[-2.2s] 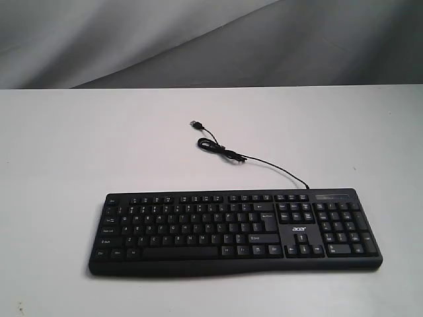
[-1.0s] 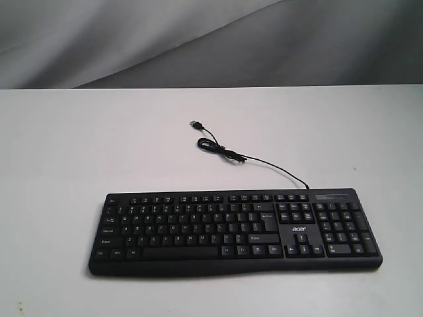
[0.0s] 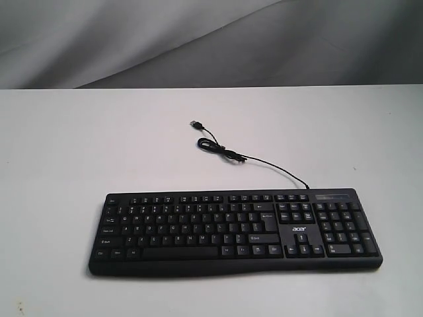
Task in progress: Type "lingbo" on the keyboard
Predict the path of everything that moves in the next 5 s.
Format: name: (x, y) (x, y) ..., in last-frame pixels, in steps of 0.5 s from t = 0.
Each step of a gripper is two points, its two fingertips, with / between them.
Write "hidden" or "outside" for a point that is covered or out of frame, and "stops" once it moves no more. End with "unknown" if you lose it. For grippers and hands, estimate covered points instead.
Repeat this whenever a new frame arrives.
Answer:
robot's right gripper: outside (357, 137)/(357, 137) (340, 148)/(340, 148) (326, 97)/(326, 97) (271, 50)/(271, 50) (284, 30)/(284, 30) (304, 21)/(304, 21) (224, 145)/(224, 145) (213, 195)/(213, 195) (212, 218)/(212, 218) (211, 221)/(211, 221)

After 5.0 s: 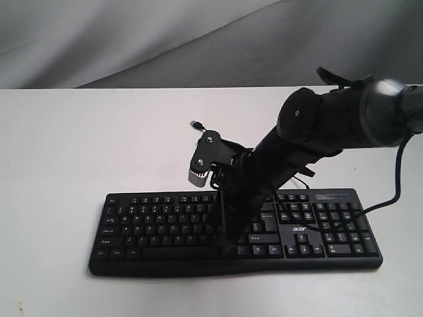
robot's right gripper: (211, 221)/(211, 221) (214, 227)/(214, 227) (218, 223)/(218, 223) (216, 225)/(216, 225) (216, 229)/(216, 229) (197, 207)/(197, 207) (200, 211)/(200, 211) (201, 213)/(201, 213) (202, 216)/(202, 216) (189, 212)/(189, 212) (184, 233)/(184, 233)

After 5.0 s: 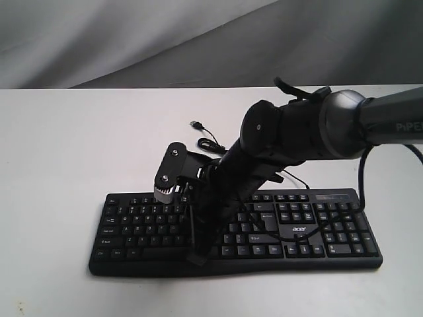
robot's right gripper: (184, 233)/(184, 233) (187, 236)/(187, 236) (186, 235)/(186, 235) (186, 239)/(186, 239) (170, 222)/(170, 222) (168, 225)/(168, 225) (167, 225)/(167, 225) (167, 225)/(167, 225) (169, 227)/(169, 227) (167, 222)/(167, 222) (171, 234)/(171, 234)

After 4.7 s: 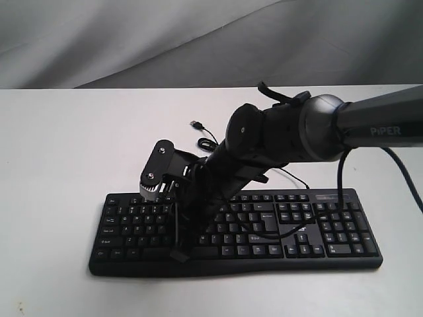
robot's right gripper: (169, 228)/(169, 228) (172, 235)/(172, 235) (172, 235)/(172, 235) (173, 235)/(173, 235) (174, 238)/(174, 238) (198, 210)/(198, 210) (212, 213)/(212, 213) (211, 215)/(211, 215) (212, 216)/(212, 216) (206, 166)/(206, 166) (208, 51)/(208, 51)

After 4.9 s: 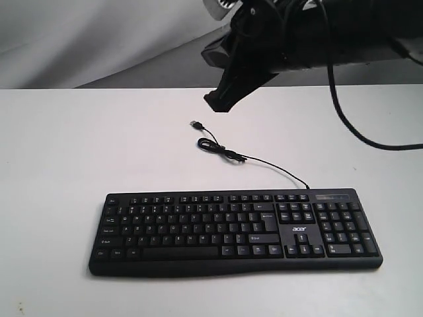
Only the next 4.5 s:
robot's right gripper: (208, 56)/(208, 56) (224, 12)/(224, 12) outside outside outside outside outside stops

